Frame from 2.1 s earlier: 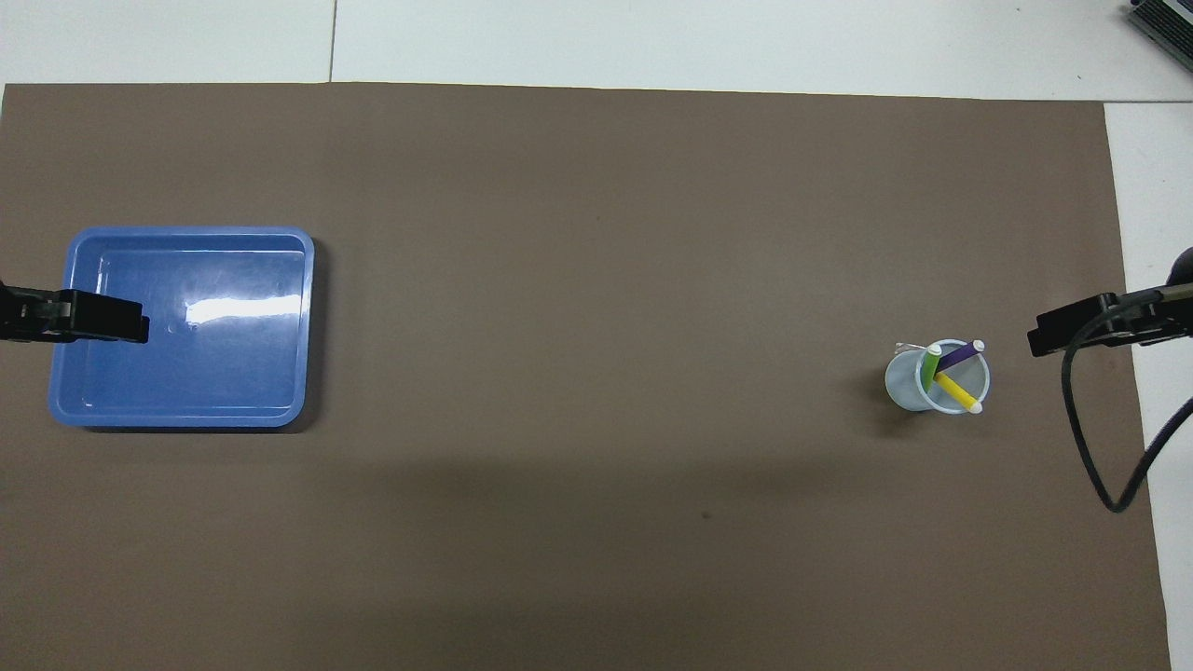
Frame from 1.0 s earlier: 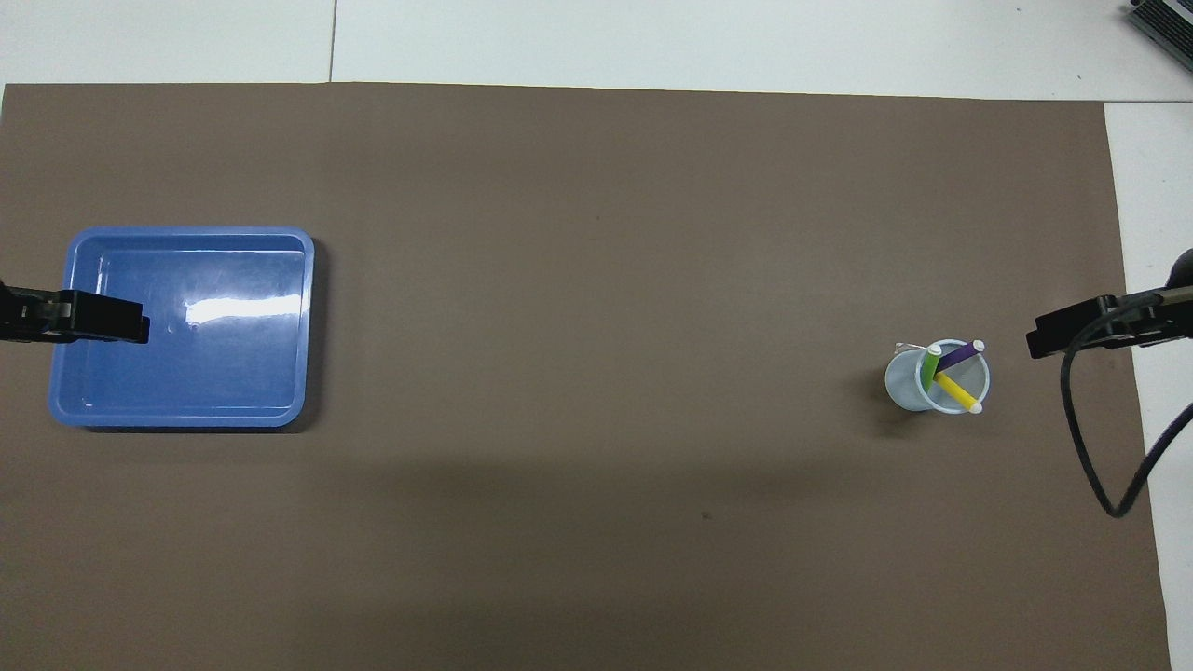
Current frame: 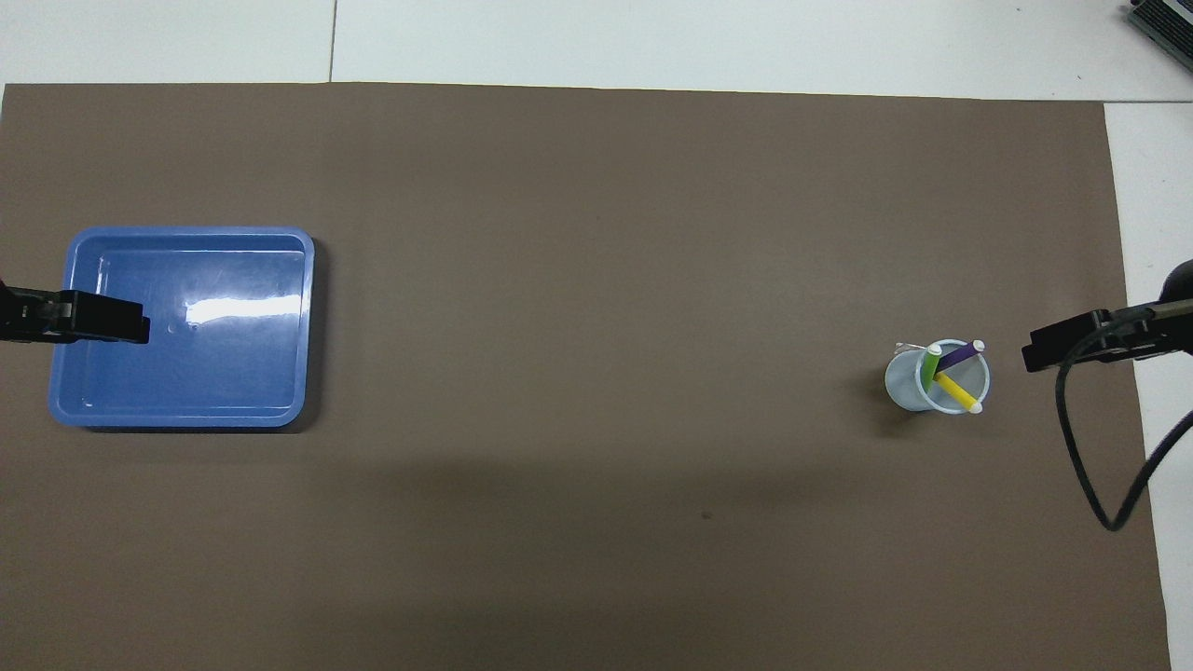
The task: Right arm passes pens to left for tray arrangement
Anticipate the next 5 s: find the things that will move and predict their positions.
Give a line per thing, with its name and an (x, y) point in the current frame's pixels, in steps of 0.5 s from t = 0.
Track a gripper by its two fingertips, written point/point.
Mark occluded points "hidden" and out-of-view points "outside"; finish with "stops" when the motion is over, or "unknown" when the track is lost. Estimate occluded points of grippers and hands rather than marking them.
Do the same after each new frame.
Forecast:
green pen: (928, 371) (928, 371) (928, 371) (928, 371) (928, 371) (928, 371) (928, 371) (928, 371) (929, 371) (935, 371) (991, 339)
robot's left gripper: (135, 329)/(24, 329) (135, 329)/(24, 329) (150, 335)/(43, 338) (212, 355)/(114, 368) (272, 384)/(183, 405) (317, 397)/(239, 425) (352, 424)/(282, 463) (425, 398)/(372, 469) (455, 384)/(416, 468) (450, 378)/(416, 466) (446, 376)/(416, 467)
robot's right gripper: (1136, 349)/(1034, 360) (1078, 334)/(987, 345) (1027, 314)/(950, 339) (985, 323)/(920, 357) (956, 335)/(914, 361) (941, 334)/(904, 357) (939, 340)/(908, 359) (943, 345)/(918, 360) (939, 347)/(921, 359) (940, 351)/(930, 357) (1001, 311)/(989, 319)

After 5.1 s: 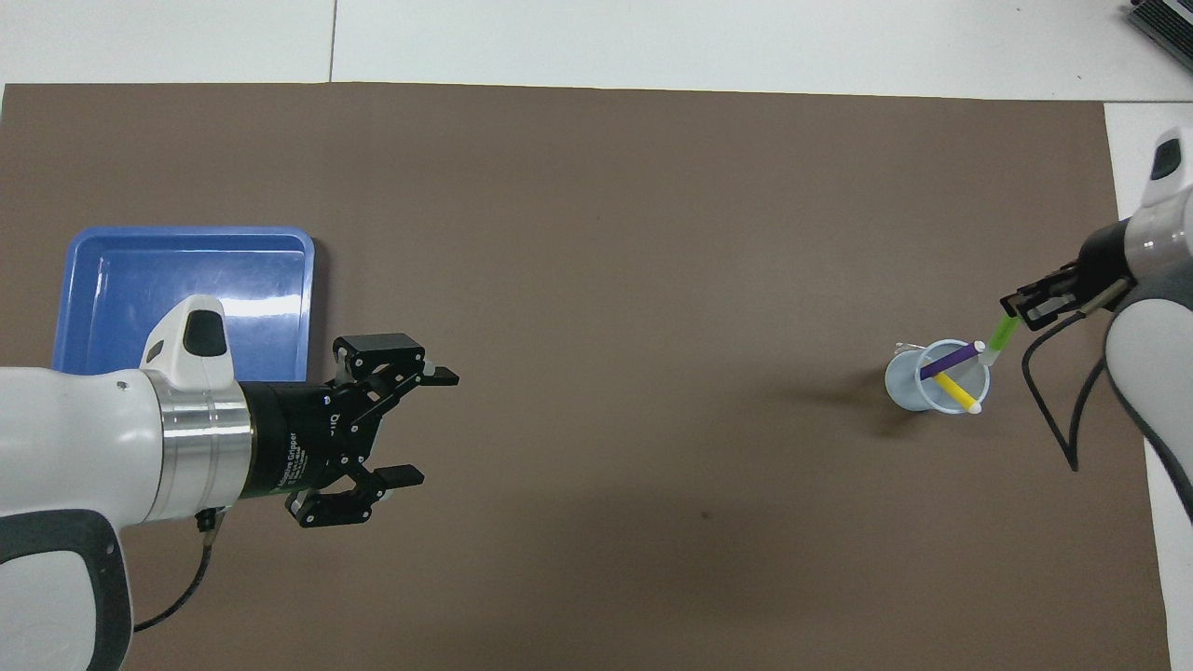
green pen: (1005, 332) (930, 317) (768, 295) (648, 277) (582, 277) (548, 299) (534, 322) stops
robot's left gripper: (447, 376)/(416, 467) (441, 372)/(420, 470) (458, 352)/(455, 456) (494, 328)/(519, 432) (525, 318)/(557, 416) (538, 296)/(572, 391) (532, 277)/(559, 365) (510, 265)/(529, 355) (510, 267)/(525, 348) (521, 282)/(530, 335) (527, 300)/(530, 319)
robot's right gripper: (1021, 299)/(1008, 307) (969, 286)/(954, 288) (814, 271)/(800, 266) (698, 262)/(687, 251) (637, 263)/(628, 249) (603, 291)/(593, 277) (578, 322)/(569, 309) stops

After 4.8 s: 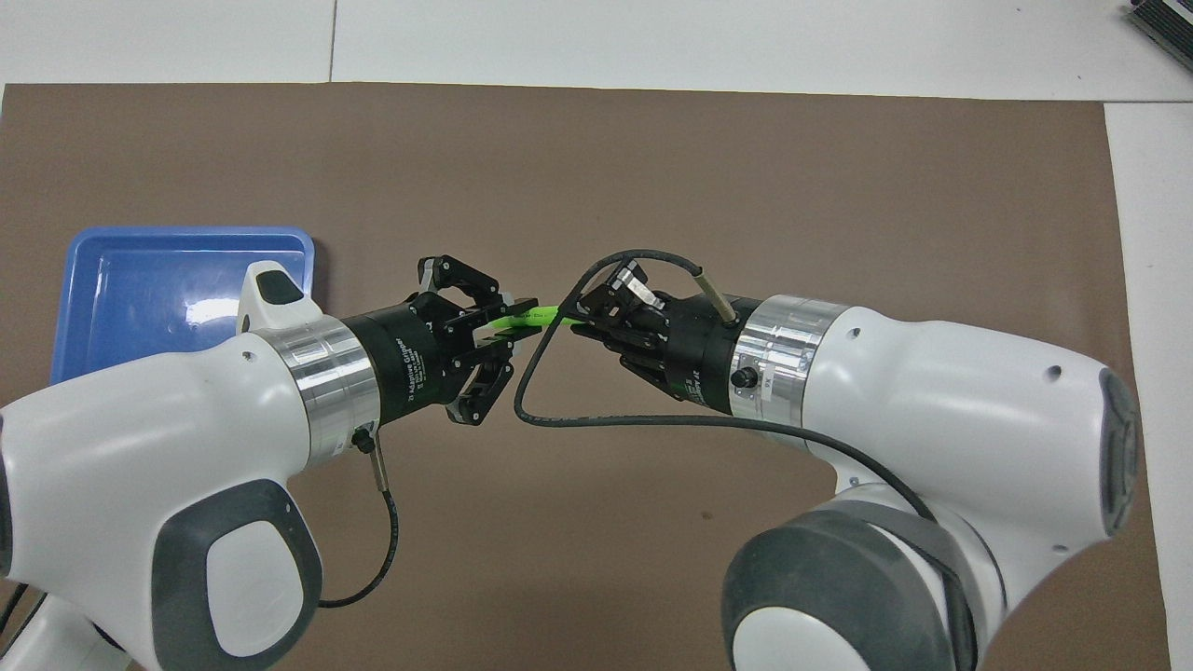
green pen: (529, 321) (533, 330) (537, 339) (430, 400) (292, 421) (197, 418) (204, 383) (215, 359) (238, 348) (256, 341) (257, 339)
robot's left gripper: (527, 300)/(531, 319) (527, 300)/(530, 319) (532, 317)/(532, 336) (433, 379)/(423, 392) (300, 415)/(284, 421) (204, 415)/(187, 415) (209, 381)/(194, 381) (225, 355)/(211, 355) (246, 341)/(233, 341) (263, 336)/(251, 336) (266, 333)/(236, 335)
robot's right gripper: (577, 319)/(567, 306) (576, 320)/(567, 307) (602, 342)/(561, 281) (690, 356)/(631, 298) (835, 353)/(761, 329) (981, 336)/(902, 343) (1005, 336)/(939, 342) (992, 344)/(941, 341) (982, 351)/(940, 344) (979, 354)/(952, 349) (971, 354)/(958, 352)

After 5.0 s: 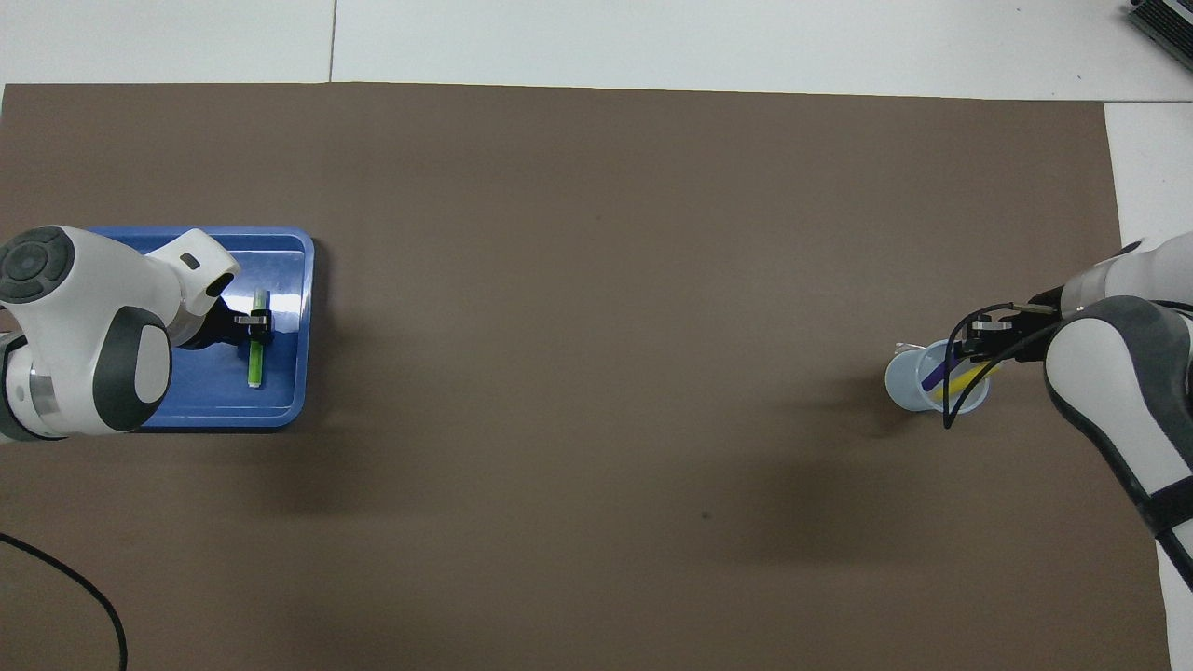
purple pen: (947, 367) (949, 367) (960, 360) (963, 358) (994, 340) (951, 319) (827, 285) (672, 261) (567, 266) (523, 301) (518, 310)
yellow pen: (958, 384) (960, 382) (956, 377) (938, 371) (936, 371) (936, 371) (936, 371) hidden hidden hidden hidden
robot's left gripper: (265, 333)/(238, 335) (270, 330)/(229, 334) (247, 313)/(202, 319) (258, 284)/(193, 309) (267, 262)/(203, 309) (282, 233)/(238, 308) (305, 205)/(291, 303) (389, 176)/(406, 278) (455, 193)/(476, 299) (502, 205)/(527, 308) (521, 232)/(545, 335)
robot's right gripper: (971, 354)/(958, 352) (974, 354)/(962, 352) (990, 342)/(977, 341) (995, 340)/(981, 339) (1028, 316)/(1012, 317) (994, 292)/(977, 293) (882, 245)/(869, 240) (713, 219)/(701, 207) (613, 266)/(599, 255) (574, 295)/(560, 284) (561, 306)/(547, 295)

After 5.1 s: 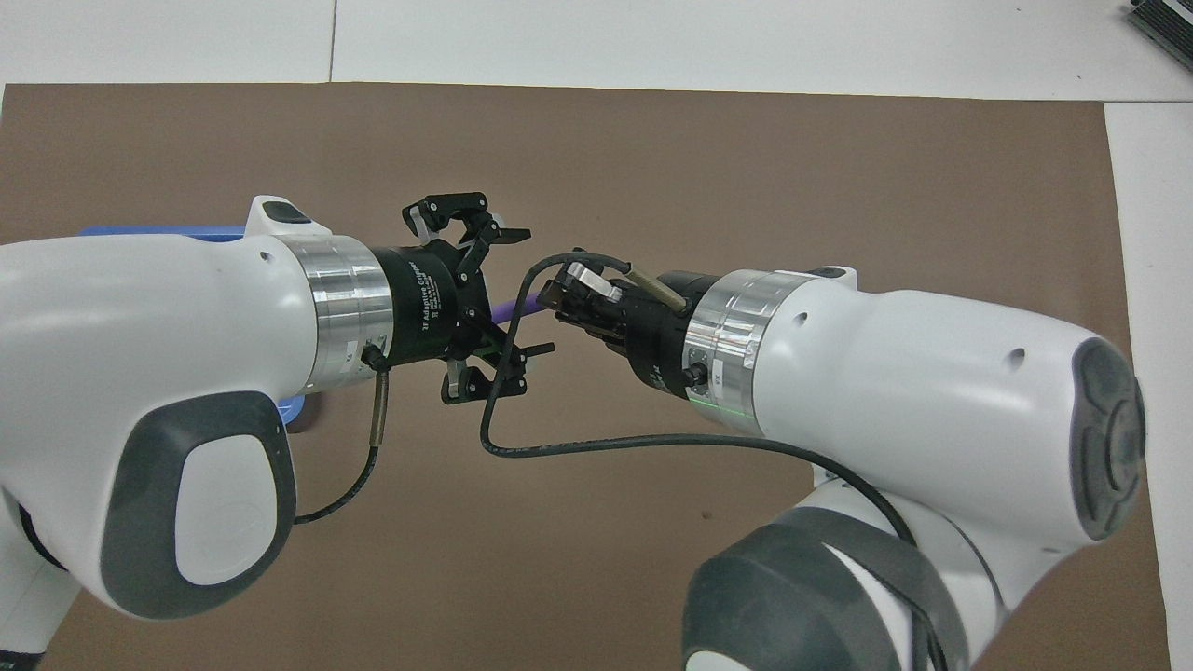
purple pen: (516, 311) (516, 309) (515, 309) (507, 310) (511, 315) (503, 333) (375, 377) (234, 400) (121, 409) (125, 390) (141, 371)
robot's left gripper: (520, 236)/(543, 339) (514, 252)/(533, 354) (518, 265)/(531, 339) (524, 291)/(527, 312) (526, 298)/(528, 319) (514, 319)/(514, 340) (404, 369)/(393, 384) (244, 398)/(227, 405) (133, 415)/(115, 416) (127, 395)/(110, 395) (150, 375)/(135, 376)
robot's right gripper: (561, 306)/(547, 294) (561, 305)/(547, 294) (561, 305)/(547, 294) (557, 309)/(543, 298) (566, 310)/(542, 290) (631, 316)/(564, 252) (778, 321)/(708, 271) (914, 318)/(834, 302) (1004, 321)/(927, 336) (988, 323)/(943, 336) (973, 326)/(930, 338)

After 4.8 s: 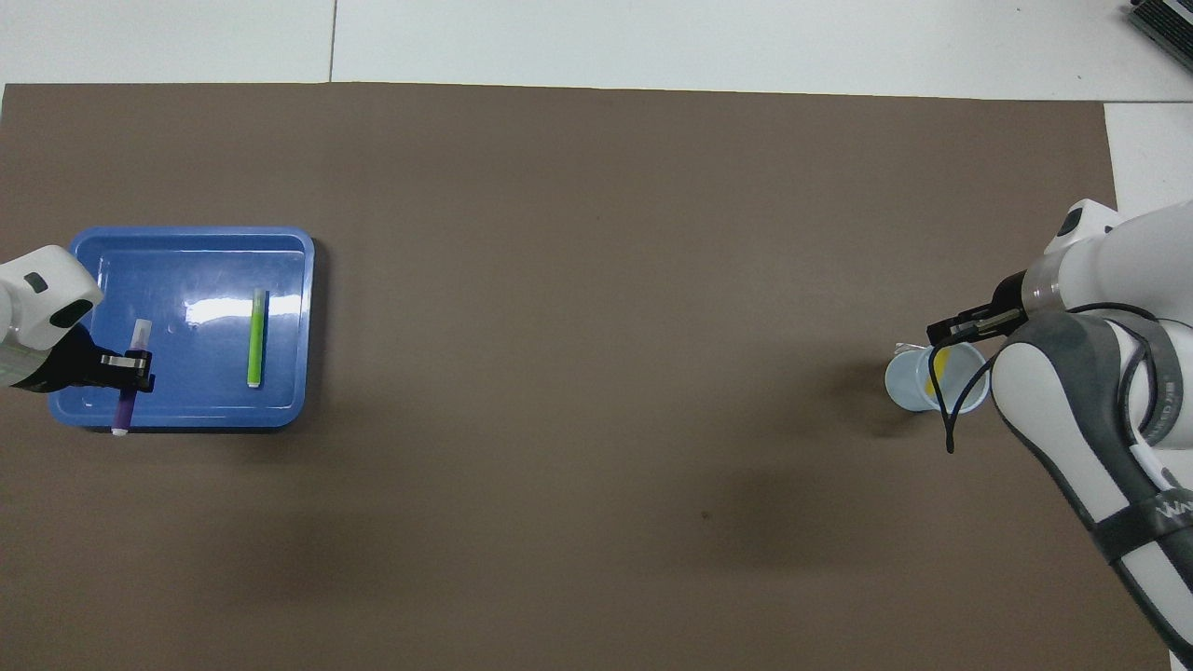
purple pen: (132, 376) (159, 361) (182, 348) (191, 343) stops
yellow pen: (936, 371) (936, 371) (936, 371) (939, 369) (984, 353) (912, 332) (752, 286) (623, 251) (529, 236) (465, 249) (445, 258)
robot's left gripper: (143, 382)/(127, 382) (168, 363)/(154, 363) (195, 349)/(182, 349) (198, 343)/(185, 343) (209, 341)/(166, 341) (196, 320)/(138, 324) (210, 283)/(142, 313) (248, 245)/(193, 308) (285, 204)/(263, 301) (354, 165)/(362, 270) (422, 181)/(434, 283)
robot's right gripper: (977, 324)/(934, 336) (965, 334)/(929, 344) (956, 343)/(925, 352) (948, 344)/(935, 348) (1002, 317)/(988, 321) (956, 289)/(940, 293) (787, 254)/(773, 249) (665, 233)/(653, 222) (575, 229)/(566, 215) (514, 252)/(505, 239) (496, 260)/(487, 247)

